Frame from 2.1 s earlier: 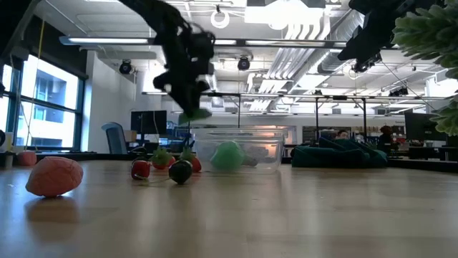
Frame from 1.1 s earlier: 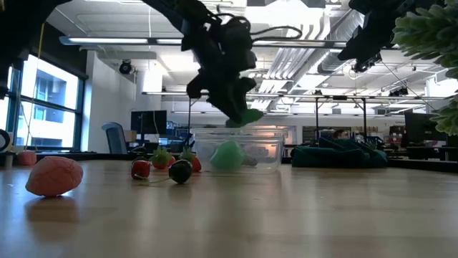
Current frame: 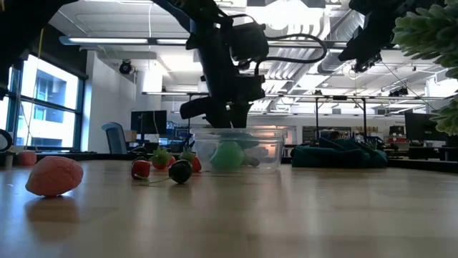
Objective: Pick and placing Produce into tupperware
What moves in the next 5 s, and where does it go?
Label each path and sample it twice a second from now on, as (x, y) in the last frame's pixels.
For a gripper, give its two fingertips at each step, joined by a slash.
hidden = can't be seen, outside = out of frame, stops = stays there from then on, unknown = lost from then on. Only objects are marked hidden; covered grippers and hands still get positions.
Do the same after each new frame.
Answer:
green toy vegetable: (238, 140) (241, 145) (251, 161) stops
robot's left gripper: (242, 141)/(233, 145) (245, 140)/(233, 145) (239, 116)/(226, 121) (206, 94)/(195, 92) (177, 143)/(172, 142) (177, 150)/(172, 148) (176, 156)/(170, 155) (175, 160)/(169, 162) (175, 166)/(168, 168) (172, 166)/(166, 168) (170, 167)/(167, 168)

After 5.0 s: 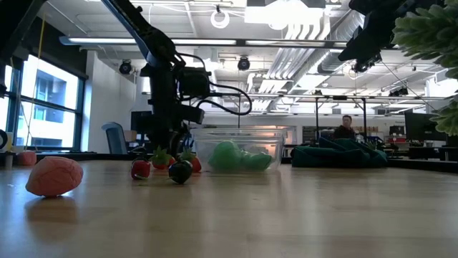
small red fruit: (170, 162) (174, 158) (194, 135) (226, 100) (248, 92) (258, 126) (256, 139) (261, 150) (268, 160) stops
robot's left gripper: (170, 167)/(167, 168) (171, 167)/(167, 167) (193, 142)/(189, 142) (232, 95)/(228, 95) (252, 88)/(247, 88) (261, 131)/(255, 133) (261, 144)/(255, 146) (262, 144)/(256, 146) (259, 143)/(249, 146) (222, 117)/(211, 113) (196, 106)/(189, 104)

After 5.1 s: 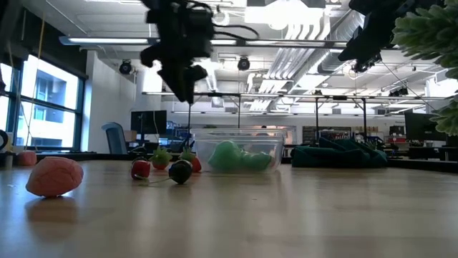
robot's left gripper: (191, 103)/(184, 101) (168, 119)/(162, 120) (164, 131)/(158, 134) (164, 145)/(159, 149) (164, 157)/(158, 161) (163, 160)/(159, 162) (162, 164)/(159, 166) (164, 165)/(161, 166) (162, 165)/(161, 166) (163, 165)/(162, 165) (188, 126)/(187, 126)

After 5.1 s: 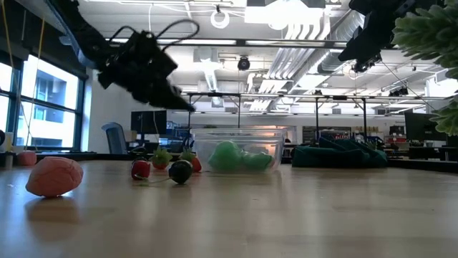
small dark berry: (191, 108) (220, 121) (250, 133) (247, 144) (245, 145) hidden hidden hidden hidden hidden hidden
robot's left gripper: (195, 110)/(194, 109) (236, 80)/(234, 79) (253, 136)/(252, 137) (252, 145)/(250, 146) (251, 146)/(247, 147) (245, 133)/(239, 133) (191, 100)/(183, 99) (160, 141)/(150, 141) (167, 143)/(157, 144) (163, 153)/(152, 154) (174, 153)/(149, 155)

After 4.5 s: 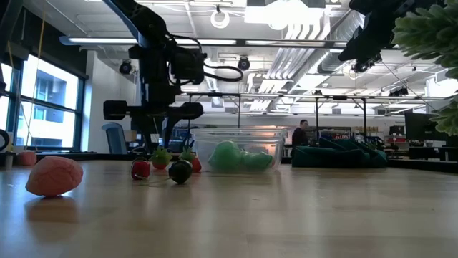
strawberry with green leaves: (160, 158) (160, 158) (160, 158) (160, 158) (160, 158) (162, 158) (163, 158) (165, 158) (168, 145) (172, 122) (195, 110)
robot's left gripper: (163, 153)/(152, 154) (174, 153)/(149, 155) (175, 154)/(151, 156) (172, 159)/(148, 162) (170, 167)/(146, 168) (176, 166)/(152, 168) (171, 166)/(156, 168) (173, 166)/(156, 168) (172, 165)/(158, 166) (174, 142)/(160, 143) (220, 61)/(213, 65)

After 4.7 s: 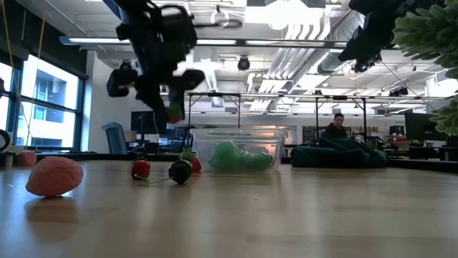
strawberry with green leaves: (173, 113) (209, 108) (245, 102) (255, 119) (251, 131) (248, 143) (250, 147) (252, 151) stops
robot's left gripper: (182, 119)/(170, 121) (236, 44)/(230, 47) (258, 94)/(253, 97) (262, 132)/(257, 134) (258, 143)/(253, 145) (256, 147)/(251, 149) (259, 146)/(251, 149) (254, 116)/(245, 116) (201, 97)/(193, 93) (148, 129)/(139, 123) (145, 134)/(136, 133)

